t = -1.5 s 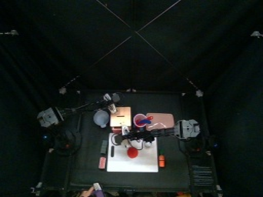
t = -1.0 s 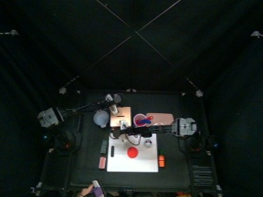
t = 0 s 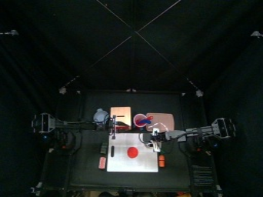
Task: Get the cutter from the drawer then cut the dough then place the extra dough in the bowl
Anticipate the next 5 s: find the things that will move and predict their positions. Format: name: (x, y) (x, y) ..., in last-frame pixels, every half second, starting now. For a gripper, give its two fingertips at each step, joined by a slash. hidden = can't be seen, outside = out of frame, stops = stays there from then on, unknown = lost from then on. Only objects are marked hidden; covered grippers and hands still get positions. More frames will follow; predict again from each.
metal cookie cutter: (148, 144) (148, 144) hidden hidden hidden hidden hidden (133, 152) stops
robot's left gripper: (127, 126)/(127, 133) (129, 131)/(128, 138) (127, 130)/(128, 137) (126, 130)/(126, 137) (125, 130)/(126, 137) (125, 131)/(125, 138) (126, 140)/(127, 147) (128, 144)/(129, 152) (128, 146)/(129, 156) (129, 147)/(130, 157) (130, 147)/(131, 156)
robot's right gripper: (148, 147)/(147, 139) (148, 145)/(147, 137) (144, 146)/(144, 143) (134, 152)/(134, 149) (133, 152)/(132, 150) (132, 156)/(131, 148) (139, 148)/(138, 140) (142, 151)/(140, 143) (138, 155)/(136, 147) (137, 157)/(135, 148) (136, 157)/(134, 149)

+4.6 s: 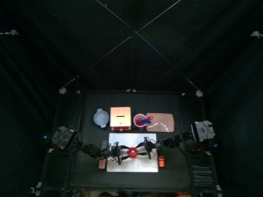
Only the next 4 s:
robot's left gripper: (130, 147)/(130, 157) (130, 147)/(131, 156) (130, 150)/(130, 156) (129, 151)/(129, 157) (129, 152)/(129, 158) (132, 148)/(132, 158) (125, 144)/(125, 153) (125, 152)/(125, 158) (128, 154)/(127, 160)
robot's right gripper: (137, 157)/(135, 149) (136, 157)/(134, 150) (136, 155)/(135, 152) (137, 156)/(137, 153) (137, 157)/(137, 154) (135, 161)/(135, 158) (135, 159)/(134, 157) (134, 161)/(133, 154) (133, 159)/(131, 153)

